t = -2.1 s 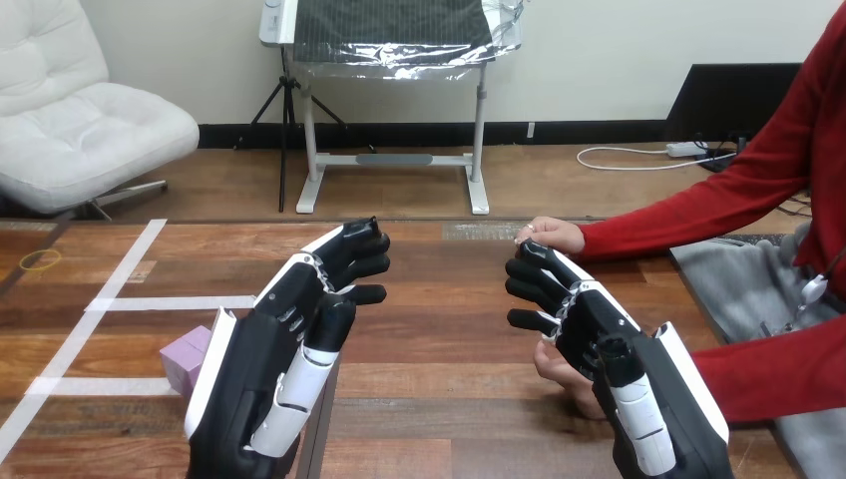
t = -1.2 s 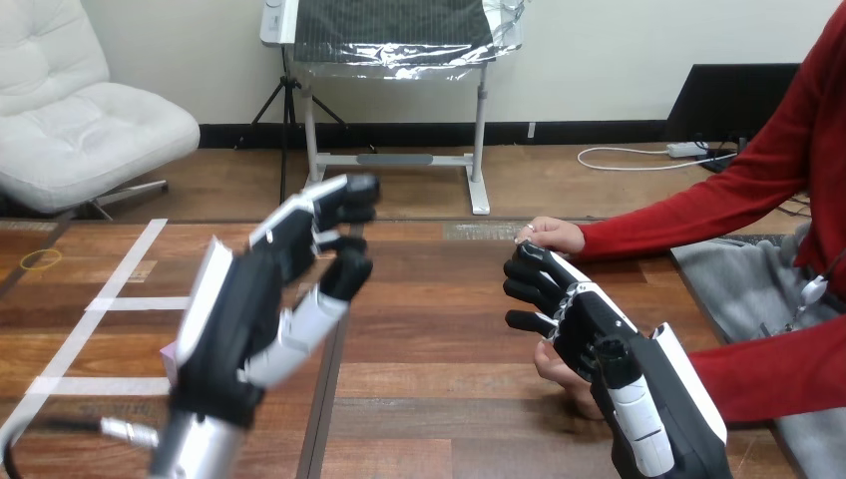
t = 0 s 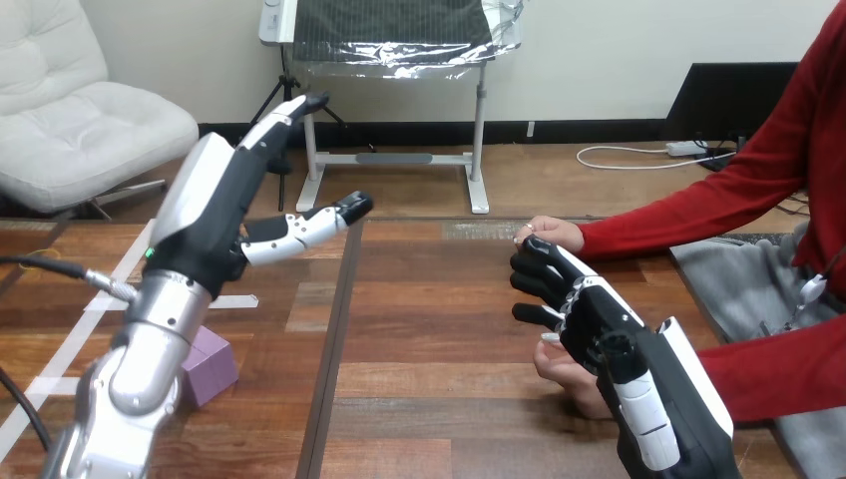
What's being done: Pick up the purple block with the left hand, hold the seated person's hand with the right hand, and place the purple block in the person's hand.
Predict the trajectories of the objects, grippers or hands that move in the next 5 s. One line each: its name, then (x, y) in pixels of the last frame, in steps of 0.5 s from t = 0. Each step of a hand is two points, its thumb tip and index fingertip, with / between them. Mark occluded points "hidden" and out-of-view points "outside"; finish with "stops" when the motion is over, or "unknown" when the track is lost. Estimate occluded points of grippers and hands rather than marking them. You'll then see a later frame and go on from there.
left robot hand: (369, 200)/(326, 99) (344, 221)/(304, 134) (326, 259)/(290, 184) (303, 282)/(265, 210) (279, 308)/(240, 233) (268, 324)/(227, 250) (266, 330)/(224, 256) (265, 337)/(223, 263) (263, 343)/(224, 272) (263, 348)/(228, 281) (263, 356)/(232, 292)

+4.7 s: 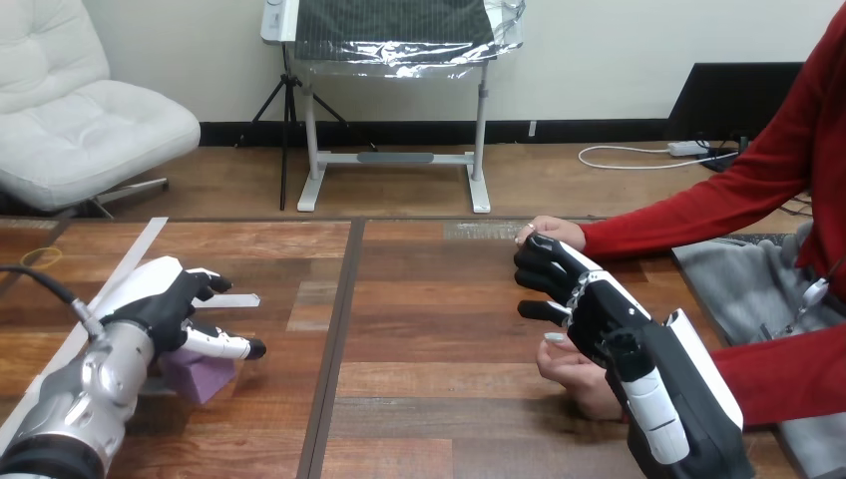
purple block: (197, 365) (197, 365) (195, 365) (194, 365) (197, 367) (197, 370) (190, 372) (188, 371) (189, 370) (182, 374) (176, 379)
left robot hand: (264, 349)/(230, 284) (262, 360)/(234, 296) (257, 368)/(228, 307) (254, 374)/(225, 315) (248, 369)/(228, 313) (242, 364)/(229, 314) (238, 364)/(219, 319) (233, 362)/(217, 321) (236, 362)/(217, 318) (232, 369)/(210, 313) (228, 375)/(203, 308)

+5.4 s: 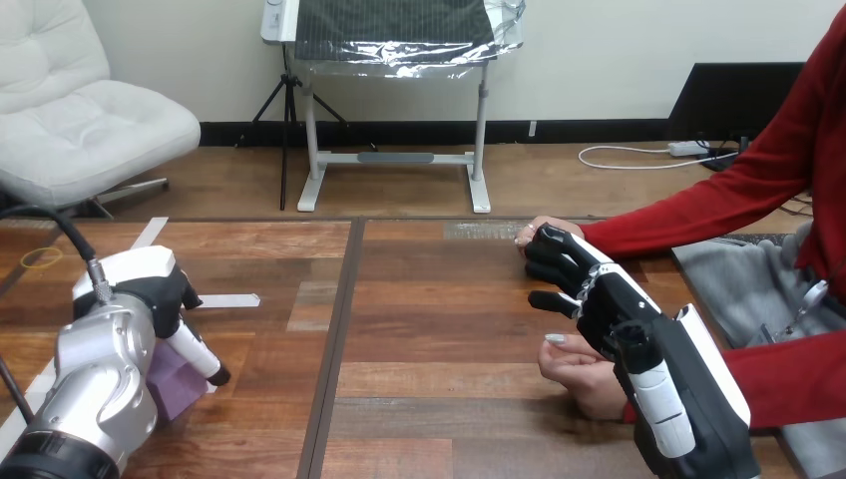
left robot hand: (225, 380)/(197, 304) (234, 378)/(202, 302) (241, 373)/(204, 299) (237, 372)/(200, 299) (223, 373)/(187, 307) (211, 375)/(178, 311) (209, 379)/(178, 309) (212, 386)/(179, 313) (215, 392)/(181, 322) (222, 395)/(185, 326) (224, 401)/(187, 334)

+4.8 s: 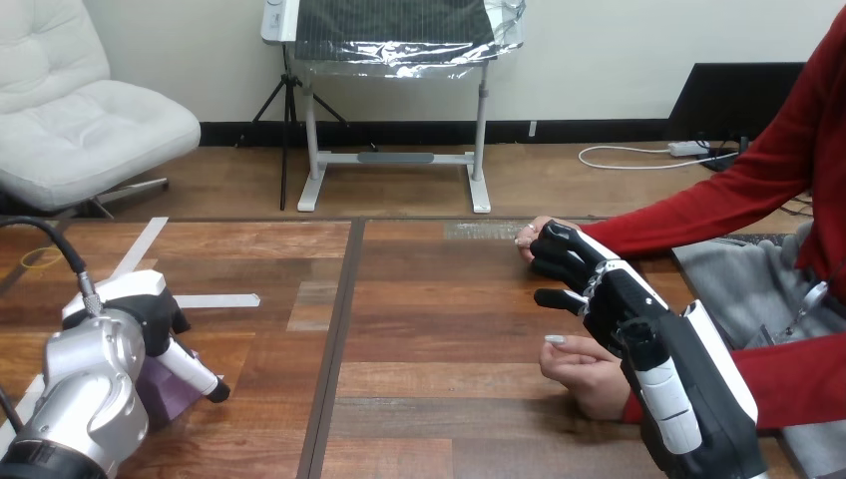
purple block: (167, 388) (165, 388) (169, 386) (172, 385) (171, 384) (173, 384) (189, 386) (200, 392) (210, 398) (221, 404) (221, 404)
left robot hand: (225, 396)/(188, 329) (222, 409)/(185, 341) (215, 407)/(187, 345) (209, 405)/(189, 348) (214, 404)/(188, 347) (218, 405)/(190, 348) (242, 388)/(217, 343) (267, 361)/(240, 315) (291, 334)/(264, 287) (316, 307)/(287, 259) (311, 310)/(281, 264)
right robot hand: (636, 323)/(546, 226) (636, 323)/(546, 226) (640, 321)/(549, 222) (644, 319)/(553, 217) (644, 319)/(553, 217) (641, 316)/(550, 214) (624, 298)/(553, 213) (626, 282)/(580, 194) (627, 266)/(608, 175) (629, 250)/(636, 156) (628, 250)/(637, 155)

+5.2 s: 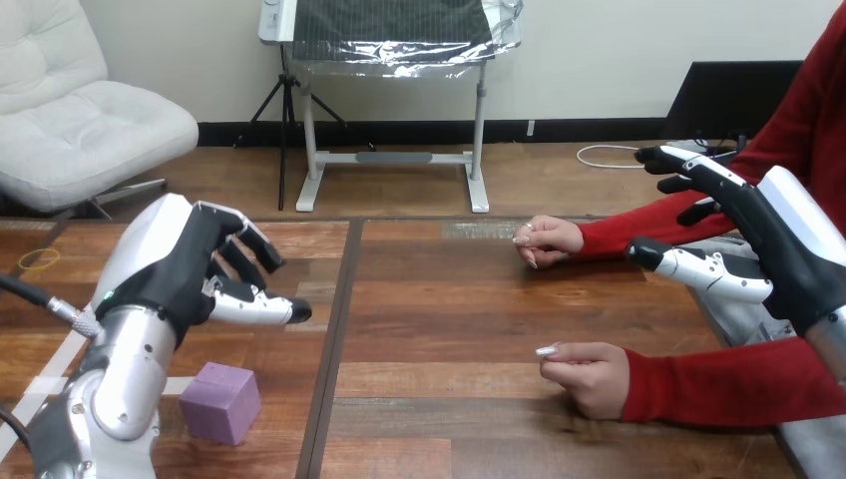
left robot hand: (309, 311)/(279, 266) (298, 329)/(272, 281) (290, 340)/(265, 271) (287, 348)/(264, 256) (273, 380)/(258, 269) (246, 411)/(241, 295) (237, 426)/(244, 307) (230, 423)/(244, 306) (224, 423)/(242, 311) (226, 428)/(243, 321) (233, 434)/(251, 331)
right robot hand: (628, 250)/(637, 155) (625, 250)/(631, 160) (621, 248)/(618, 161) (610, 247)/(593, 156) (598, 262)/(563, 162) (586, 286)/(538, 183) (578, 309)/(520, 192) (568, 331)/(503, 205) (564, 342)/(494, 213) (568, 348)/(492, 214) (574, 349)/(493, 212)

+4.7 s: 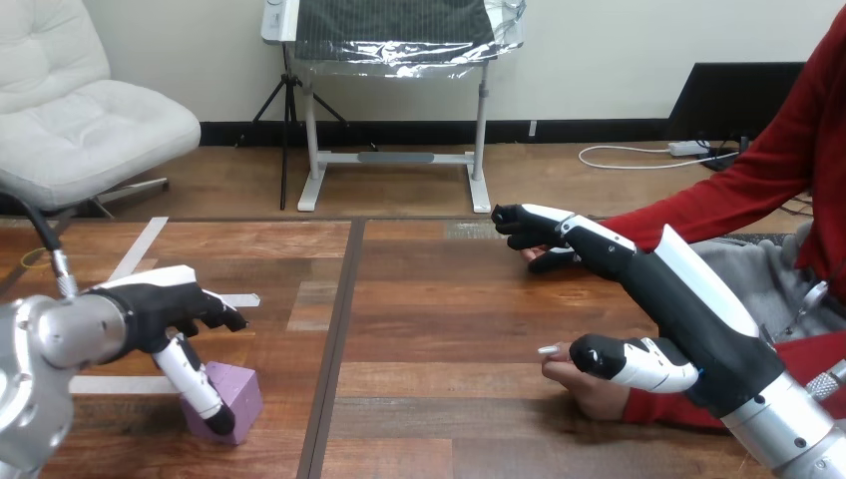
purple block: (221, 404) (221, 404) (221, 404) (221, 404) (221, 404) (221, 404) (219, 404) (217, 400) (217, 400) (215, 399) (204, 396)
left robot hand: (227, 429)/(245, 326) (236, 438)/(256, 335) (246, 450)/(268, 350) (251, 461)/(276, 369) (249, 459)/(275, 376) (246, 455)/(273, 379) (242, 452)/(266, 381) (235, 452)/(259, 380) (228, 454)/(251, 379) (223, 453)/(242, 373) (219, 442)/(228, 366)
right robot hand: (571, 351)/(492, 213) (577, 348)/(494, 212) (579, 348)/(494, 212) (580, 350)/(493, 212) (583, 349)/(496, 210) (587, 347)/(500, 207) stops

